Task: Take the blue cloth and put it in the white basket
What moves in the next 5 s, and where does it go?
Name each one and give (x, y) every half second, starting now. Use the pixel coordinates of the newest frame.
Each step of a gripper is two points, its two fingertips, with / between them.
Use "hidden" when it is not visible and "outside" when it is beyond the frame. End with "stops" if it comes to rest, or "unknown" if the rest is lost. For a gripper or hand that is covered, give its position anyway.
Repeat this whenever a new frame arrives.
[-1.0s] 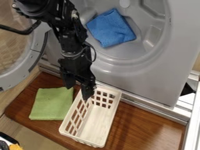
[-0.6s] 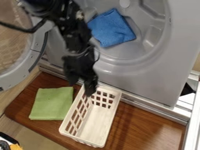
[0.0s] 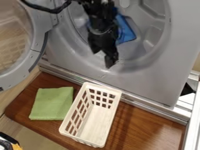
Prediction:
blue cloth: (111, 28) (112, 29) (115, 29) (118, 30) (117, 31) (115, 37) (115, 53) (114, 70) (111, 88) (109, 96) (106, 101)
black robot gripper: (95, 53)/(108, 68) (102, 43)/(113, 55) (105, 43)/(113, 50) (108, 44)/(113, 45) (106, 46)/(110, 46) (101, 51)/(106, 50) (102, 62)/(106, 61) (102, 85)/(106, 84) (97, 104)/(101, 103) (96, 116)/(100, 115) (93, 123)/(99, 121)

